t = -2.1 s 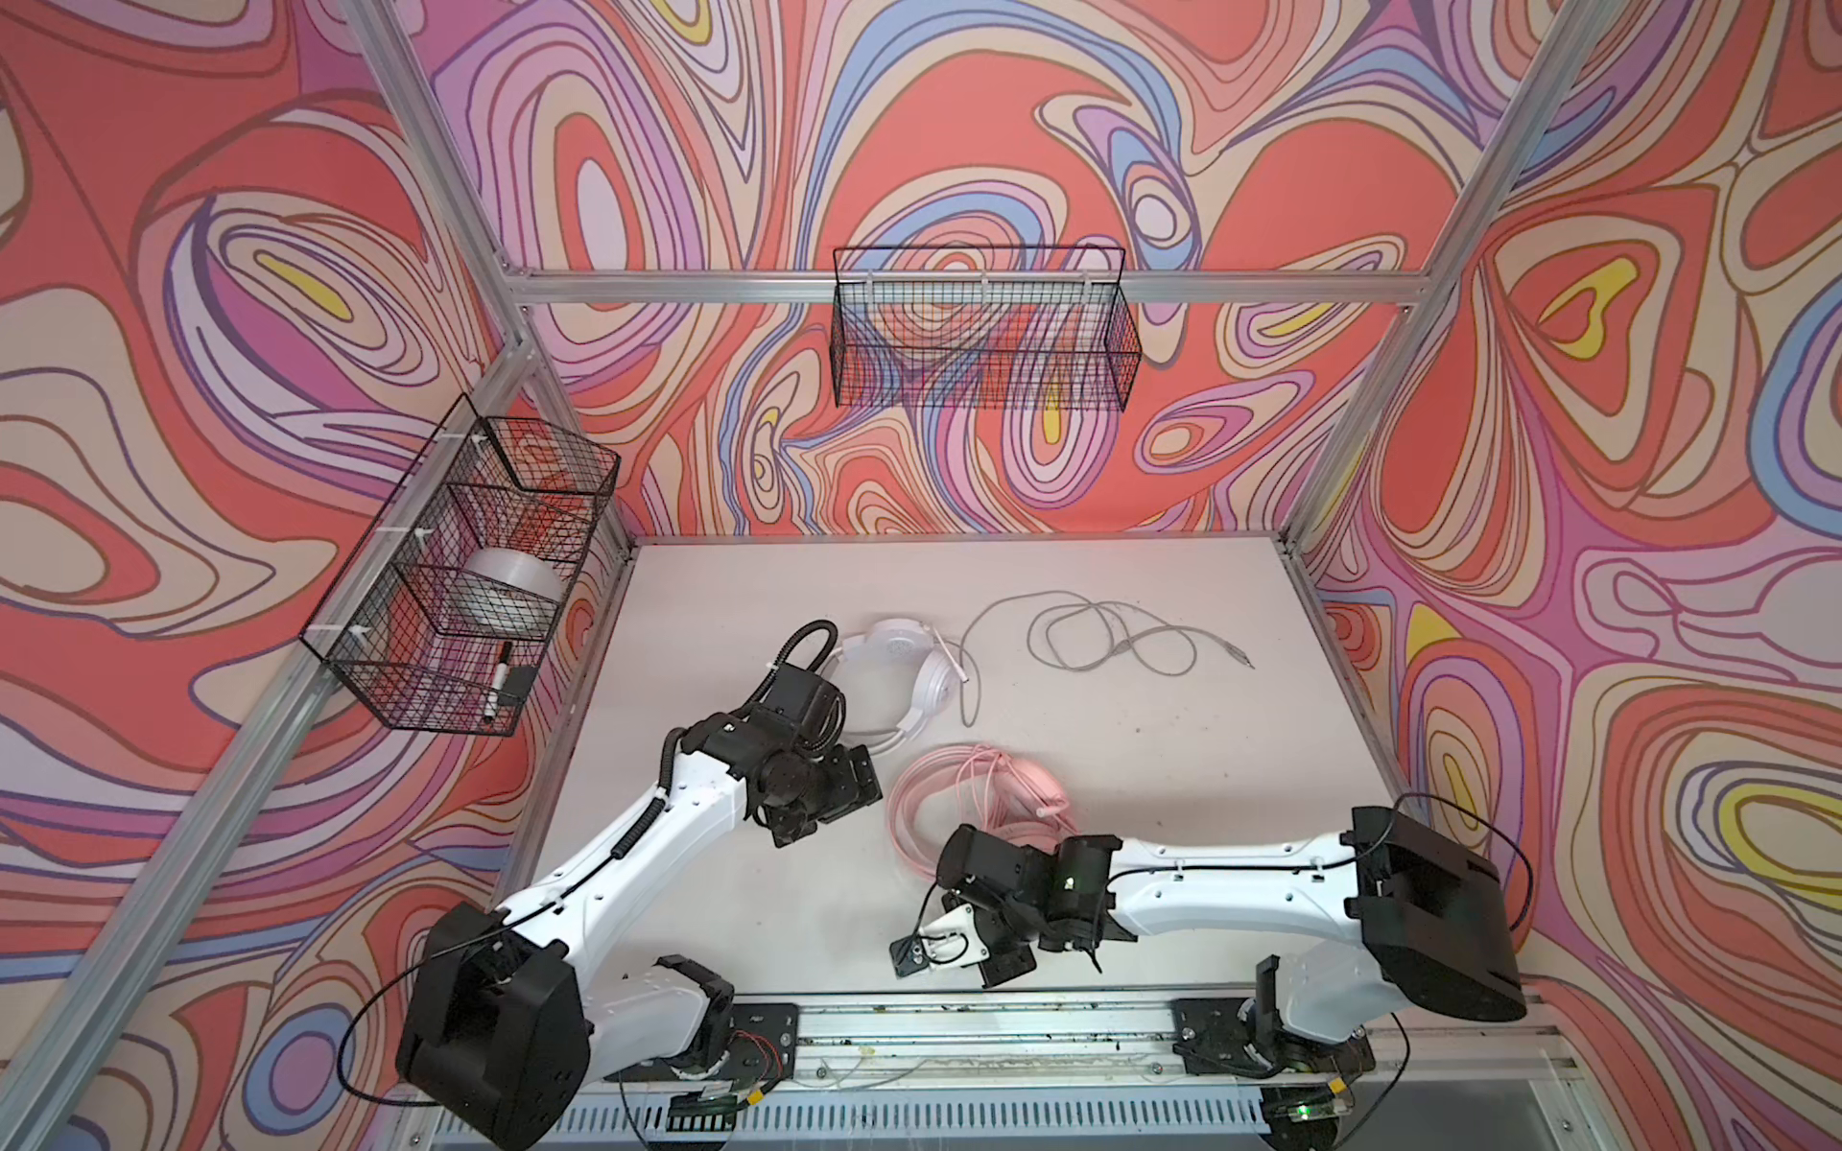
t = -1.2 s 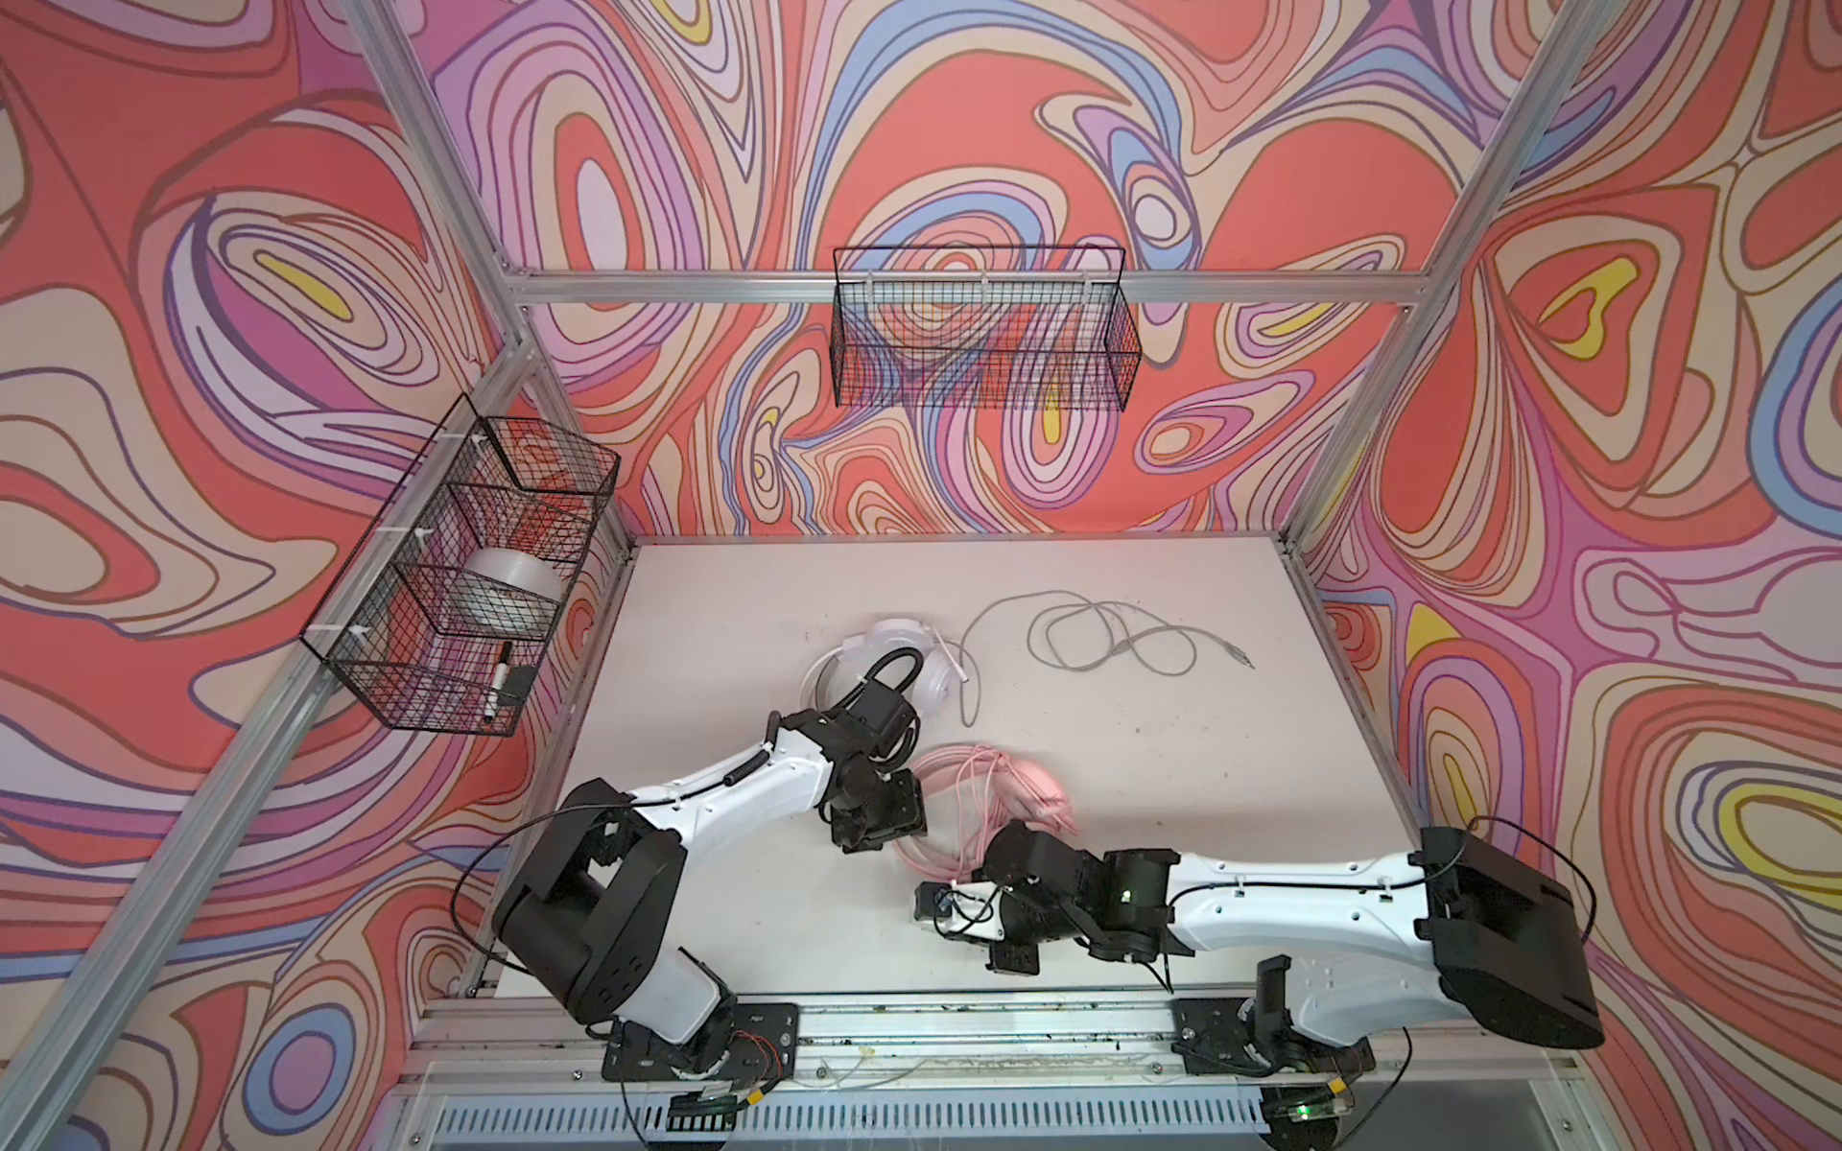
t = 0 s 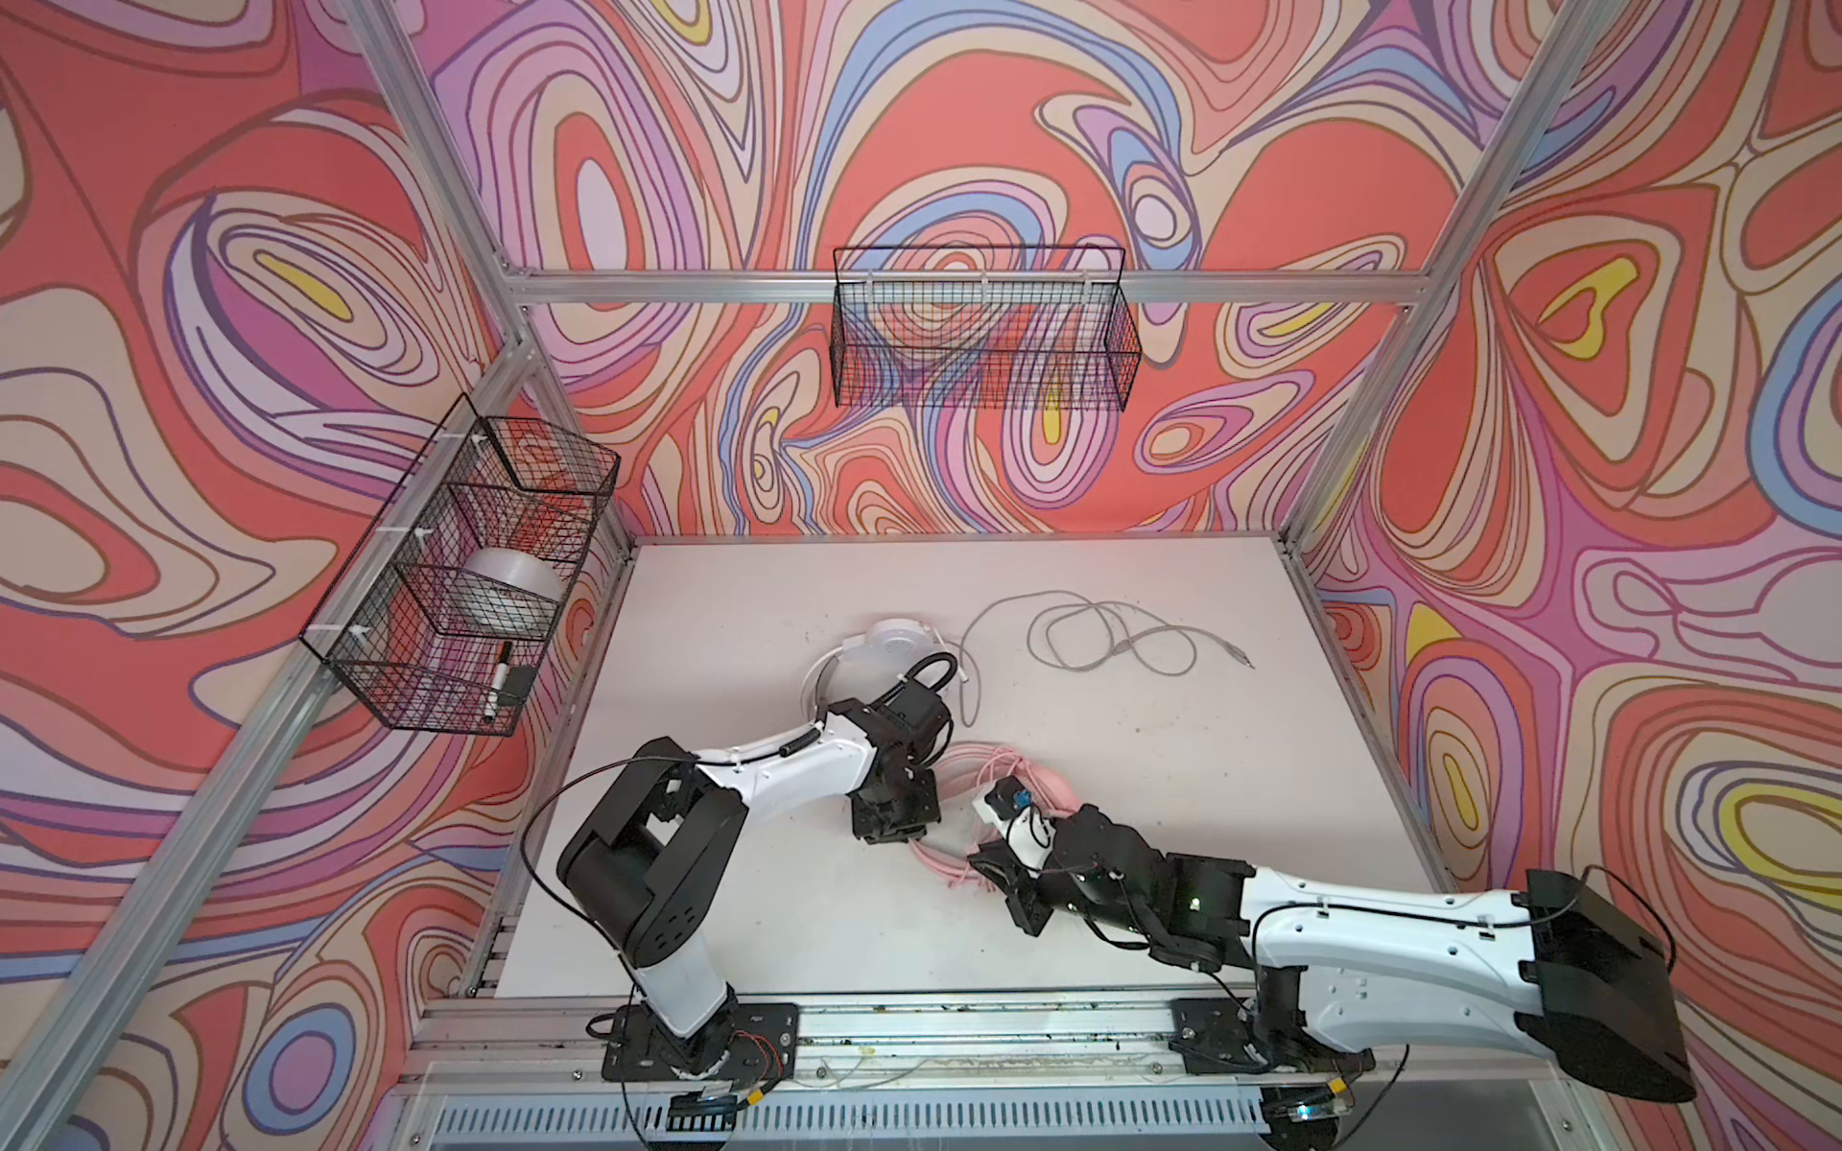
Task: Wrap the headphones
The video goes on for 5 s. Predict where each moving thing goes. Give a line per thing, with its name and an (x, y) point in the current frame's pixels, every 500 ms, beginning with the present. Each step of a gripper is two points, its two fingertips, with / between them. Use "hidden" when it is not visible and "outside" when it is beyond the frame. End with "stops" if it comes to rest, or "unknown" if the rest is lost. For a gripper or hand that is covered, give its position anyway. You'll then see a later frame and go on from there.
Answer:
robot's left gripper: (910, 839)/(920, 837) (909, 841)/(920, 838) (908, 842)/(919, 840) (909, 843)/(919, 840) (909, 843)/(920, 841) (910, 845)/(921, 843) (906, 850)/(918, 847) (894, 858)/(906, 855) (873, 856)/(906, 848) (860, 836)/(914, 823) (855, 816)/(916, 800)
robot's right gripper: (971, 857)/(975, 853) (952, 826)/(956, 824) (951, 833)/(964, 829) (953, 831)/(972, 826) (951, 839)/(954, 838) (933, 841)/(934, 841) (953, 836)/(954, 836) (954, 812)/(954, 812) (976, 774)/(976, 774) (985, 773)/(986, 773) (993, 770)/(994, 769)

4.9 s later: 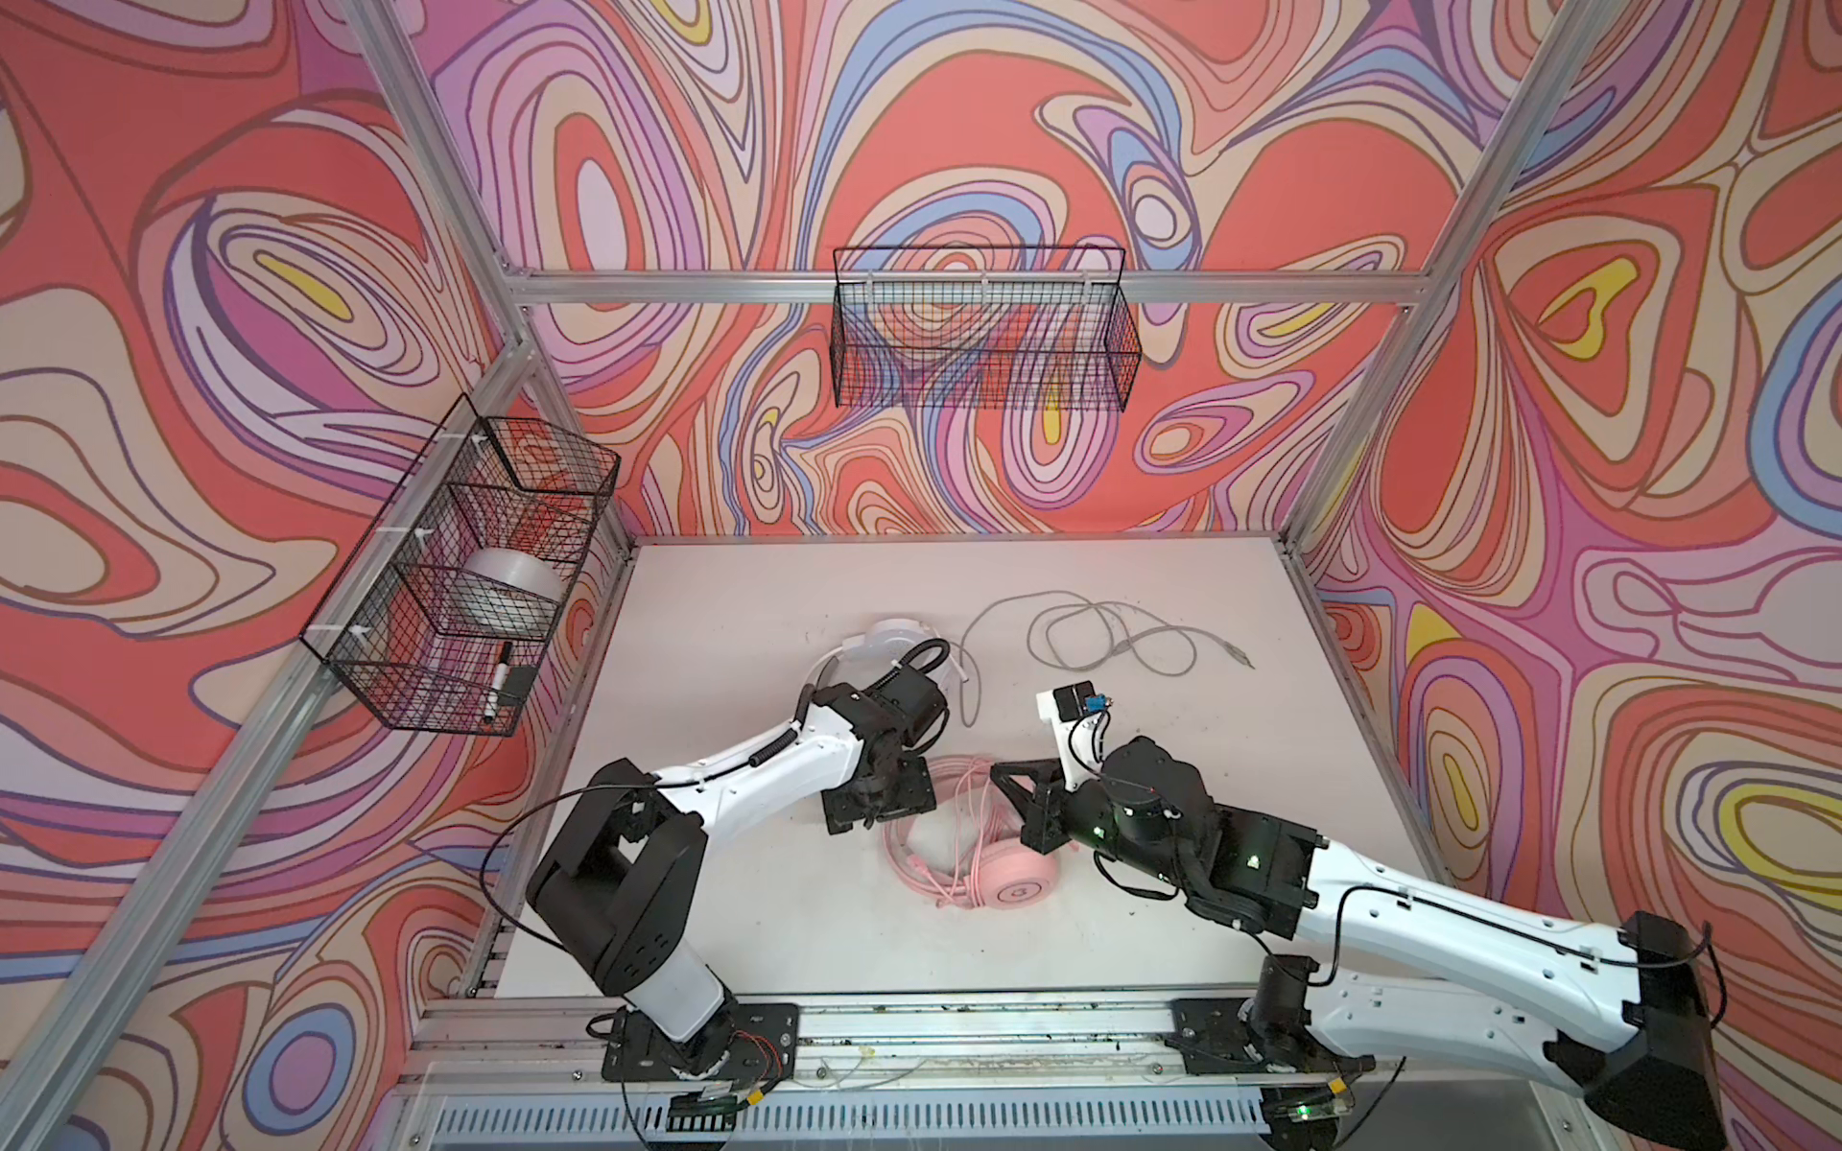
white headphones with grey cable: (887, 682) (887, 682) (887, 682) (887, 681) (889, 679) (891, 672) (904, 616) (907, 567) (904, 578) (901, 594) (896, 611)
robot's left gripper: (853, 822)/(914, 807) (857, 798)/(904, 783) (797, 772)/(850, 747) (813, 754)/(865, 728) (819, 734)/(851, 719) (824, 720)/(828, 718) (833, 665)/(836, 664) (819, 568)/(822, 567) (814, 599)/(817, 599) (810, 597)/(813, 596) (812, 625)/(814, 625)
robot's right gripper: (993, 770)/(994, 770) (1011, 770)/(1011, 770) (1086, 758)/(1095, 756) (1120, 751)/(1153, 748) (1091, 752)/(1123, 747) (1074, 736)/(1105, 733) (1088, 696)/(1120, 694) (1058, 647)/(1085, 648) (984, 630)/(997, 631) (993, 654)/(998, 654) (1092, 685)/(1093, 685)

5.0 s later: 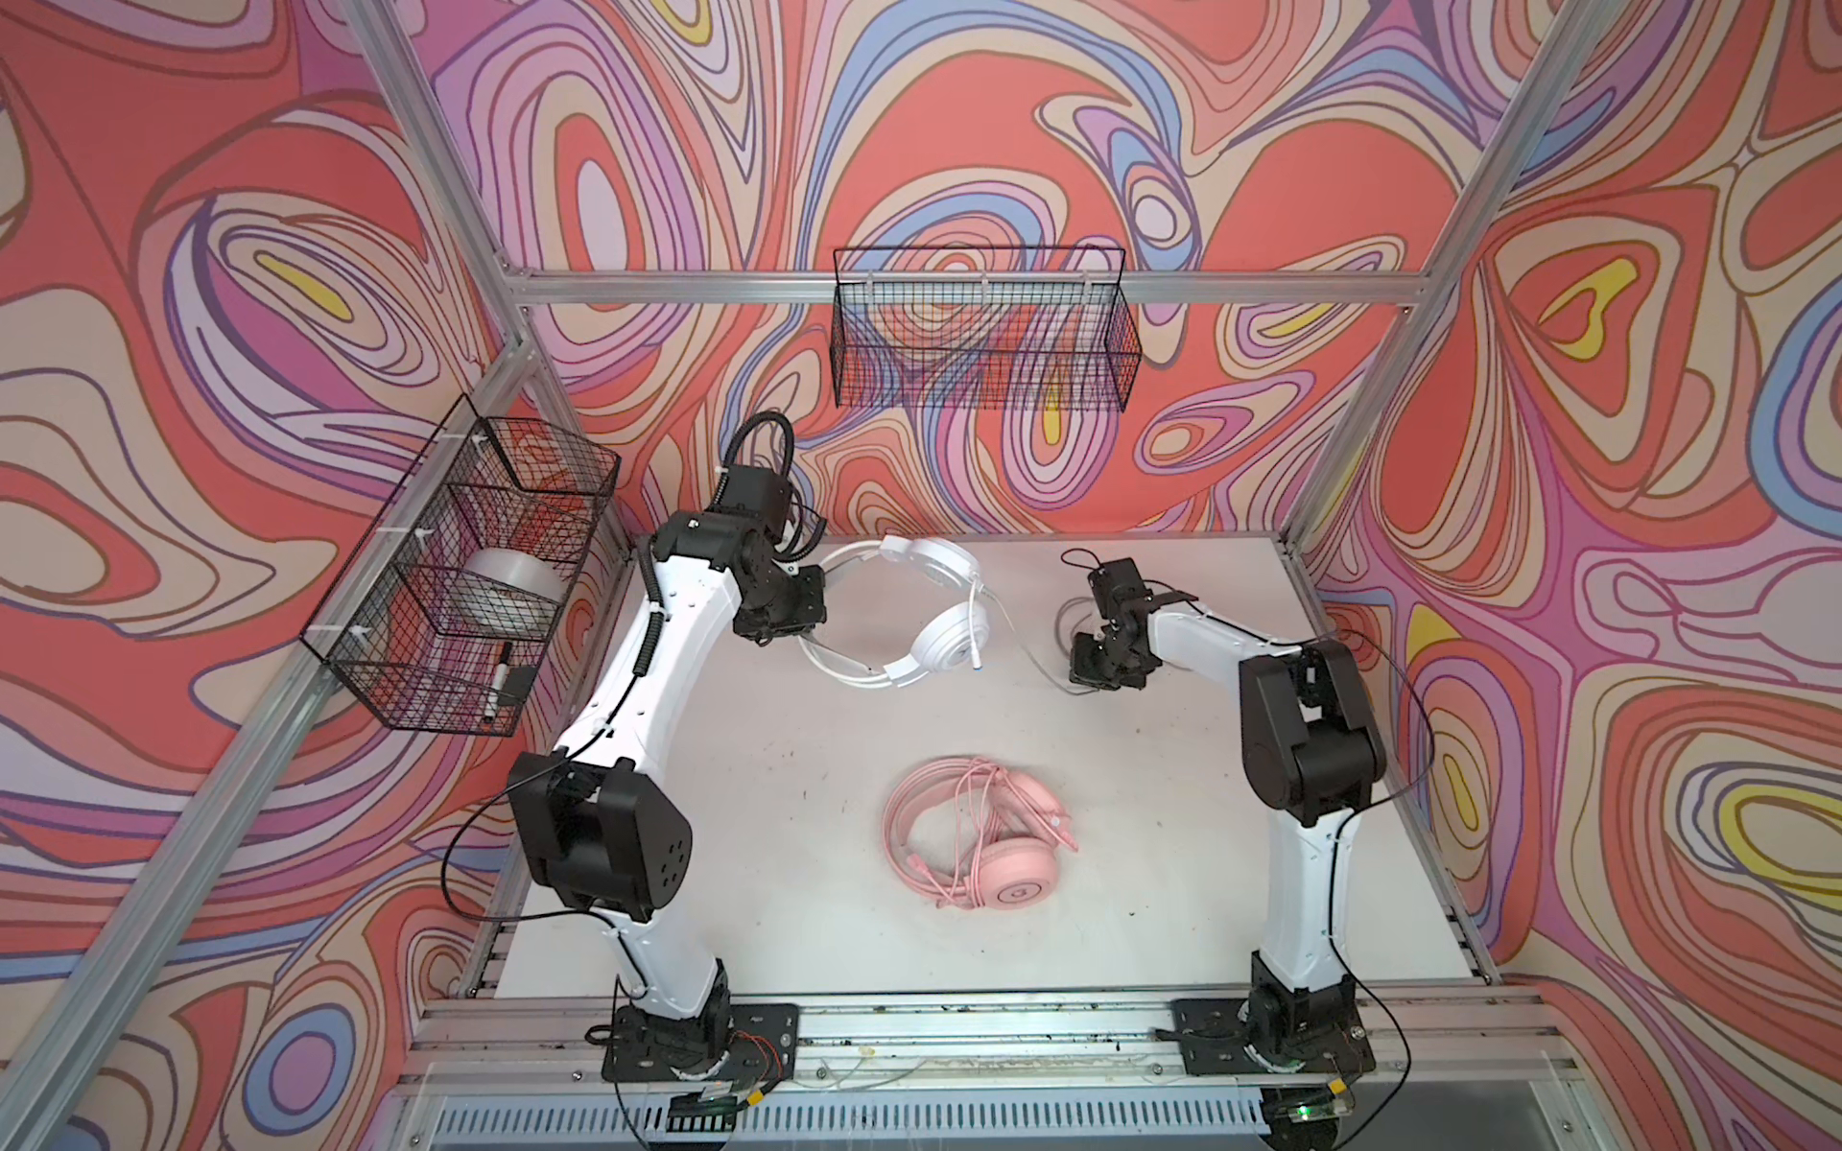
robot's left gripper: (811, 623)/(814, 623) (822, 640)/(824, 640) (826, 614)/(829, 614) (830, 587)/(832, 587) (825, 586)/(827, 585) (822, 589)/(824, 588) (822, 591)/(825, 590) (823, 591)/(826, 591) (822, 595)/(825, 594) (823, 602)/(826, 601) (820, 616)/(823, 615)
robot's right gripper: (1085, 680)/(1086, 680) (1111, 693)/(1132, 697) (1087, 692)/(1107, 674) (1075, 730)/(1086, 709) (1071, 743)/(1079, 723) (1081, 710)/(1098, 685) (1081, 749)/(1090, 722) (1069, 747)/(1072, 734) (1082, 746)/(1082, 744) (1058, 739)/(1058, 737) (1045, 710)/(1046, 708)

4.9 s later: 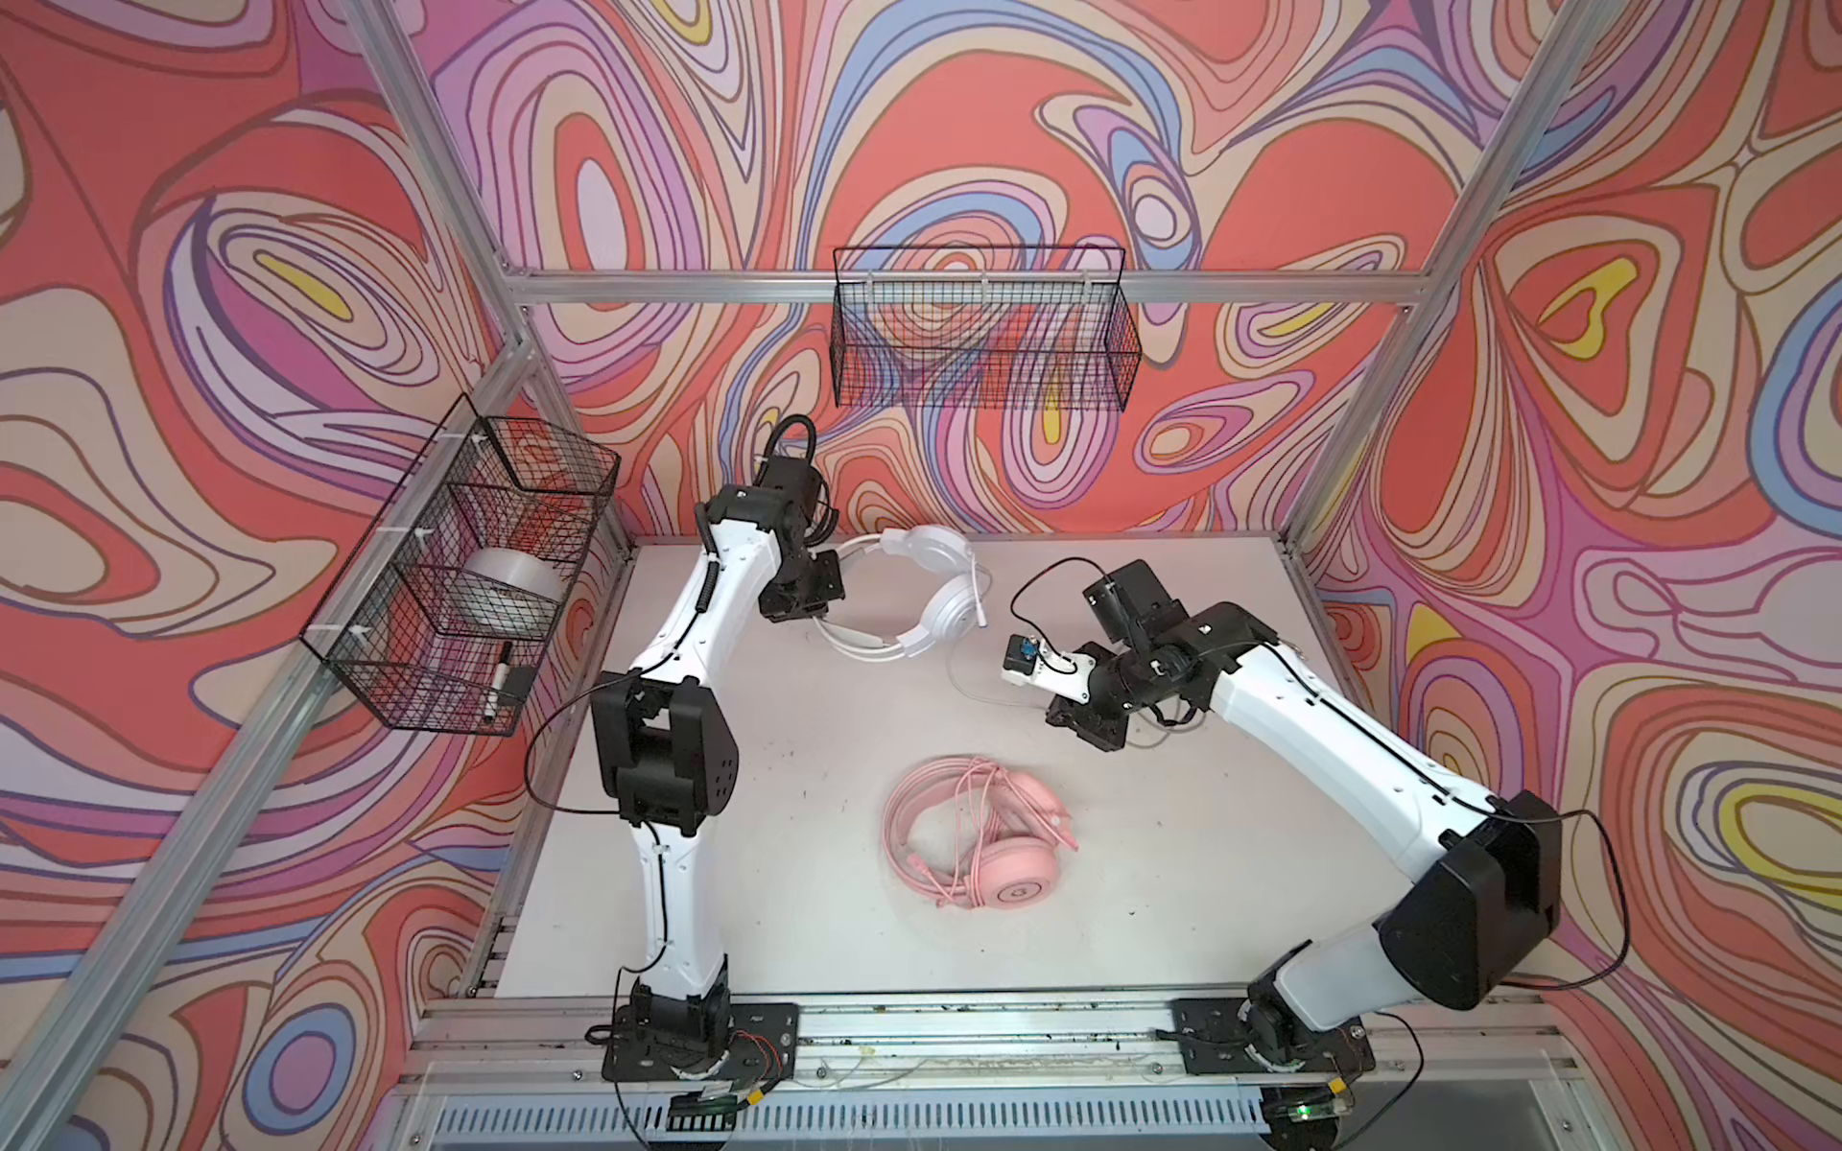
white headphones with grey cable: (904, 593) (908, 615) (922, 632) (933, 639) (940, 640) (938, 635) (934, 626) (931, 617) (930, 611) (935, 591) (938, 578)
robot's left gripper: (821, 613)/(824, 613) (825, 630)/(827, 630) (837, 626)/(840, 626) (854, 634)/(856, 634) (860, 641)/(863, 642) (859, 631)/(862, 631) (859, 630)/(861, 630) (846, 623)/(849, 623) (848, 621)/(851, 620) (850, 592)/(853, 592) (851, 591)/(854, 590)
robot's right gripper: (1050, 721)/(1051, 719) (1018, 619)/(1019, 617) (997, 553)/(998, 552) (985, 577)/(986, 576) (1001, 637)/(1013, 632) (1032, 640)/(1059, 628) (1058, 671)/(1096, 655) (1048, 690)/(1083, 666) (1055, 653)/(1091, 634) (1055, 668)/(1090, 647) (1044, 666)/(1074, 646)

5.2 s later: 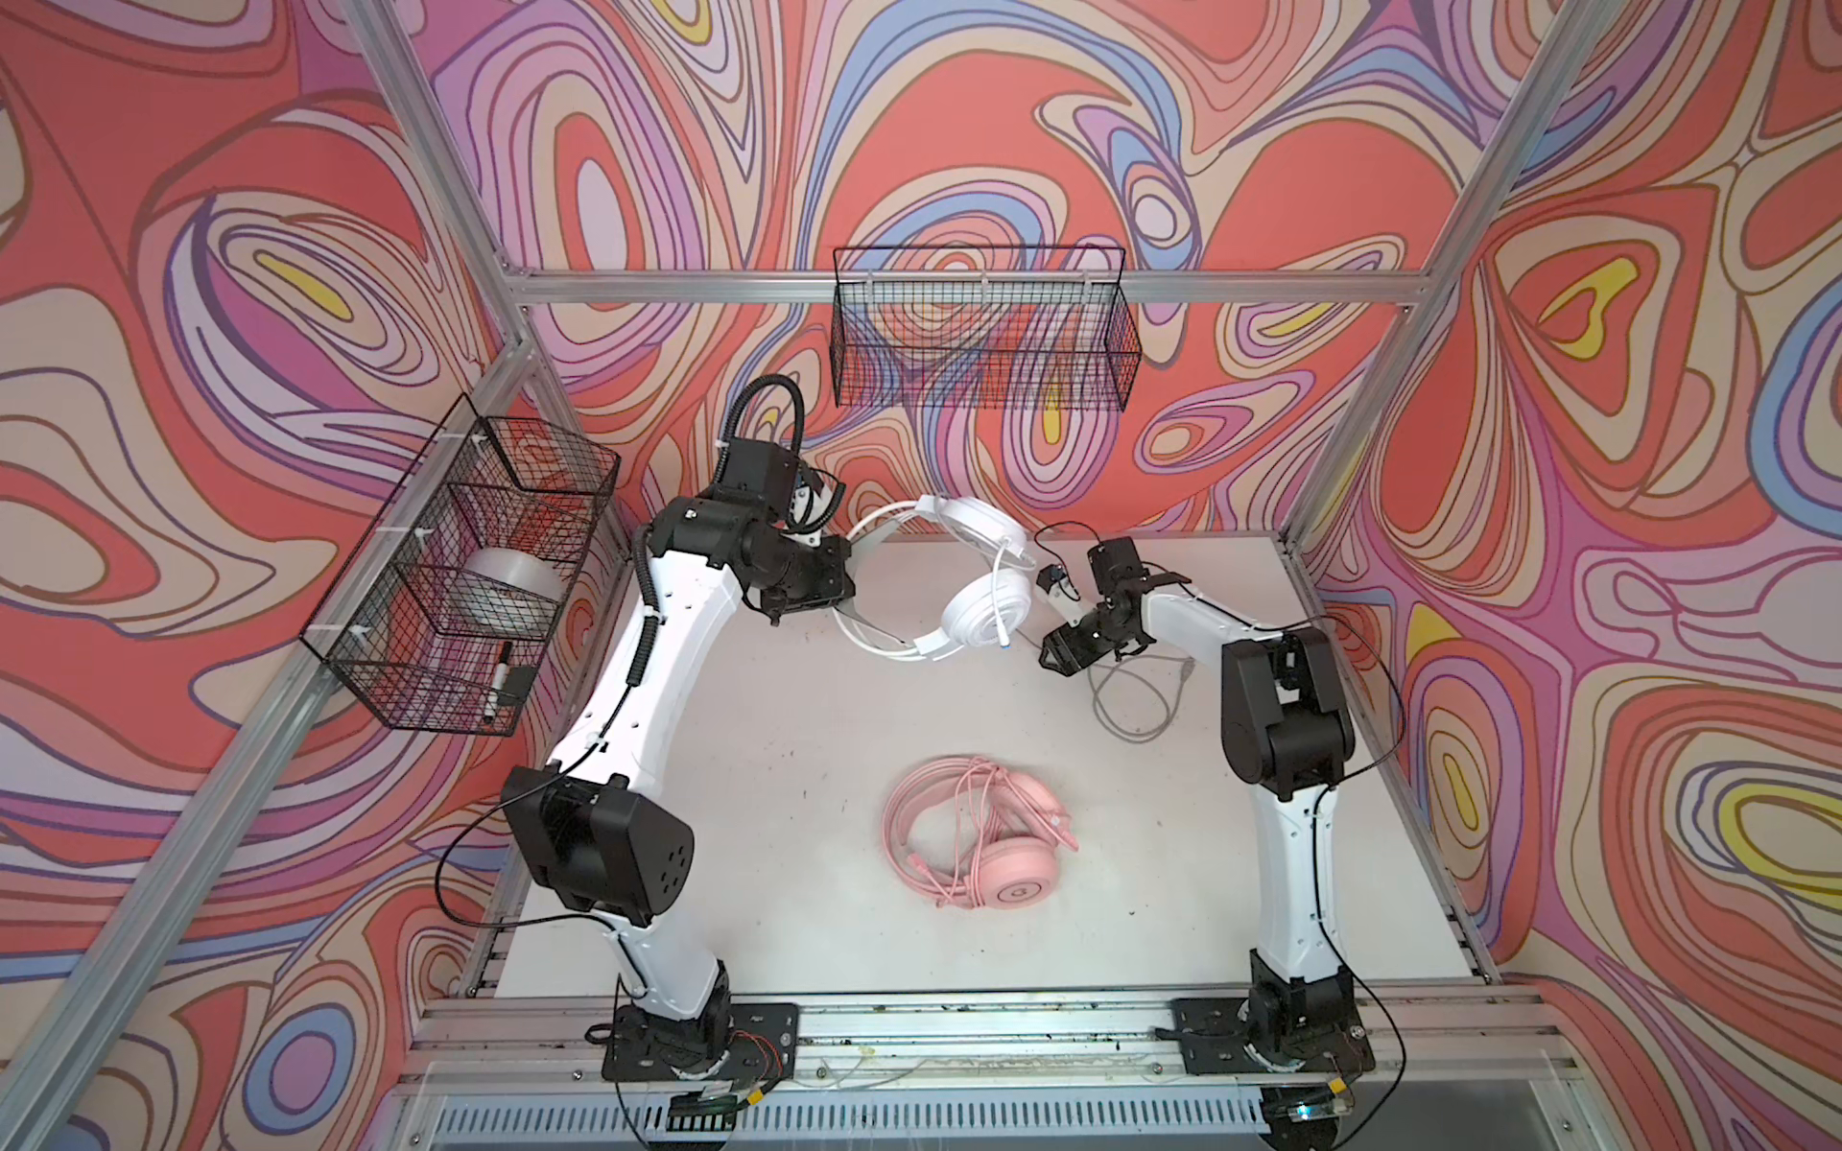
white headphones with grey cable: (938, 578) (933, 571) (918, 553) (904, 559) (896, 582) (913, 612) (930, 636) (938, 650) (944, 662) stops
robot's left gripper: (851, 591)/(854, 590) (850, 590)/(852, 589) (832, 593)/(835, 592) (816, 603)/(818, 602) (809, 621)/(812, 620) (832, 625)/(835, 625) (845, 630)/(848, 630) (853, 638)/(855, 638) (861, 641)/(863, 641) stops
robot's right gripper: (1041, 664)/(1068, 646) (1051, 667)/(1051, 667) (1059, 696)/(1060, 695) (1050, 694)/(1051, 693) (1020, 698)/(1021, 696) (999, 654)/(999, 651) (995, 585)/(995, 584) (984, 590)/(986, 585) (1001, 601)/(1017, 585) (1046, 632)/(1073, 623) (1075, 651)/(1104, 627)

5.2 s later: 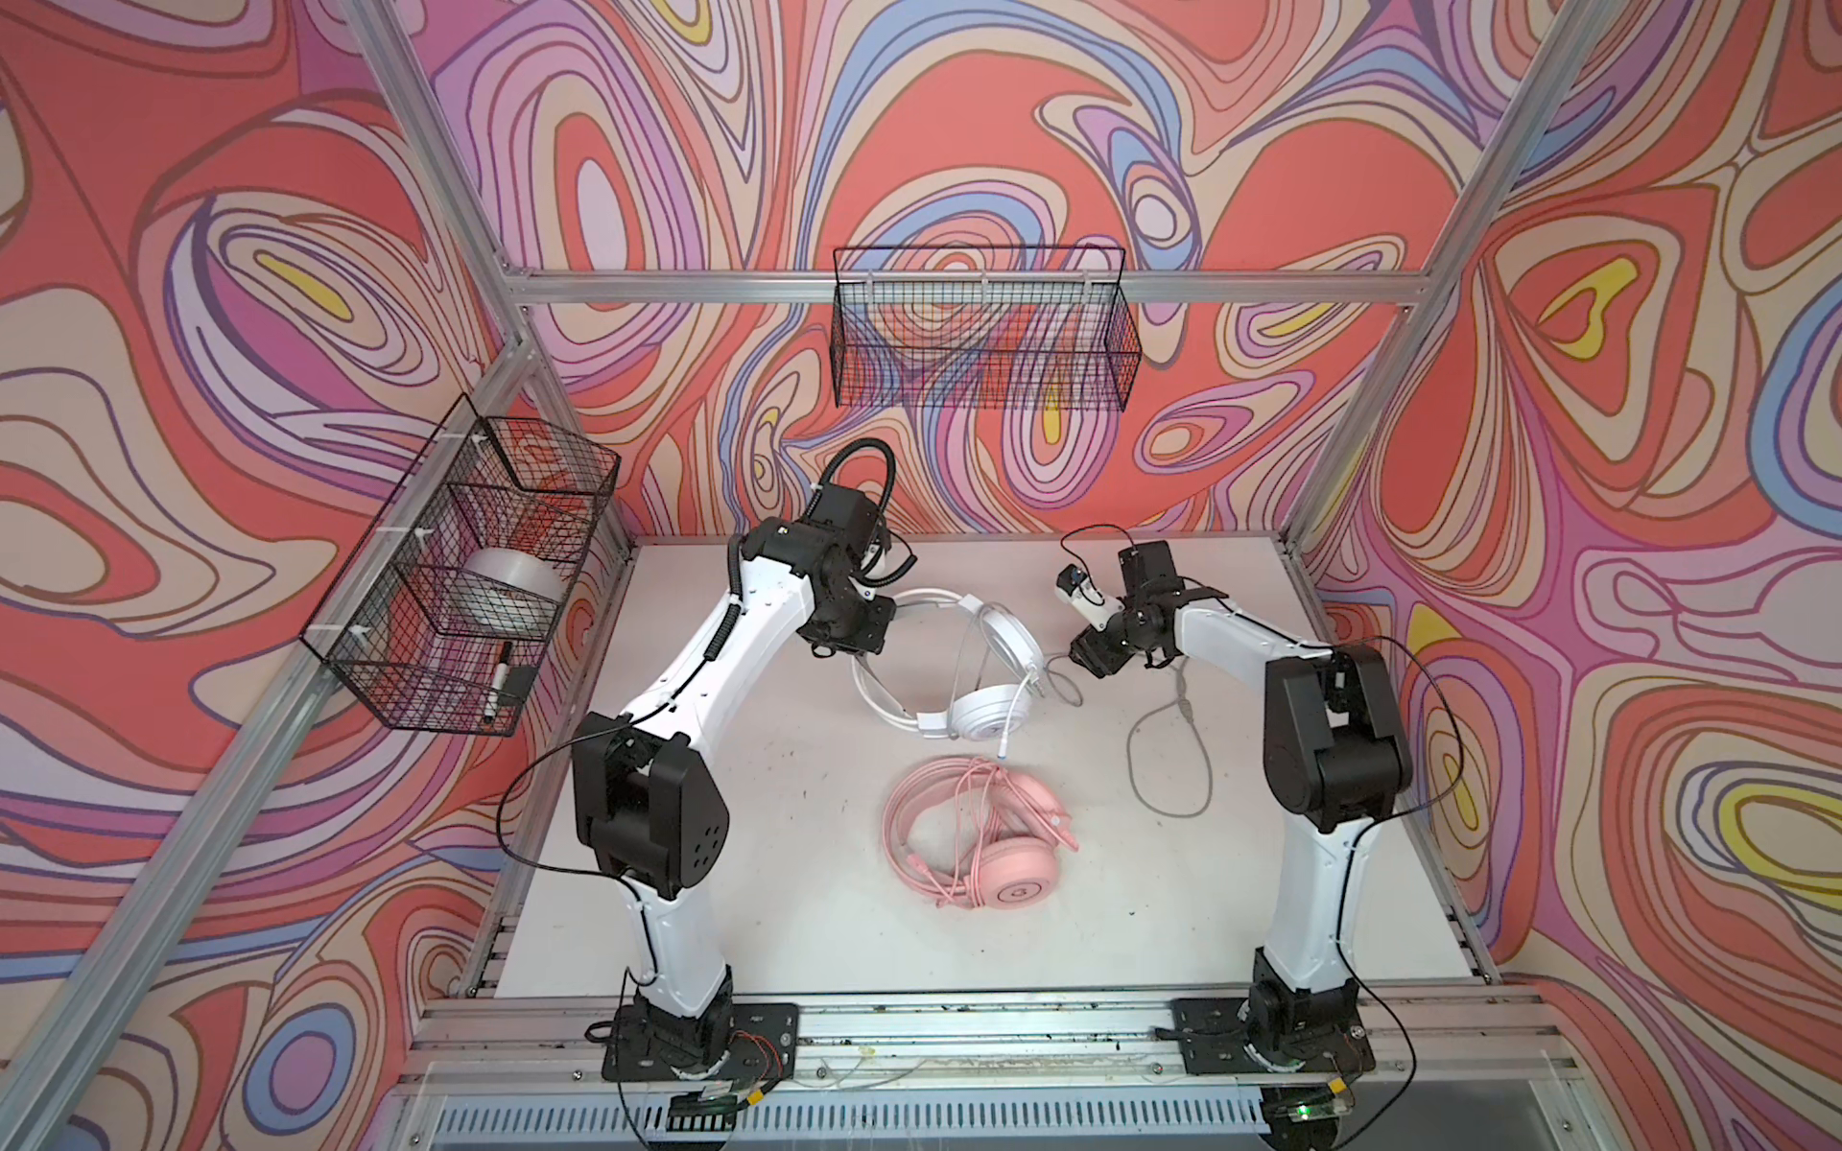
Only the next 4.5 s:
white headphones with grey cable: (953, 662) (954, 662) (954, 661) (941, 635) (921, 590) (915, 599) (926, 616) (937, 637) (948, 650) (953, 653)
robot's left gripper: (870, 645)/(872, 645) (872, 645)/(875, 646) (870, 648)/(873, 648) (855, 636)/(858, 636) (838, 613)/(841, 612) (829, 618)/(832, 618) (832, 628)/(835, 627) (853, 626)/(856, 626) (865, 629)/(867, 630) (878, 629)/(881, 629)
robot's right gripper: (1072, 657)/(1098, 631) (1062, 656)/(1084, 630) (1058, 647)/(1059, 647) (1081, 675)/(1082, 674) (1063, 684)/(1064, 682) (1034, 659)/(1035, 657) (1008, 629)/(1008, 627) (1005, 584)/(1005, 582) (1006, 586)/(1006, 585) (1021, 622)/(1028, 615)

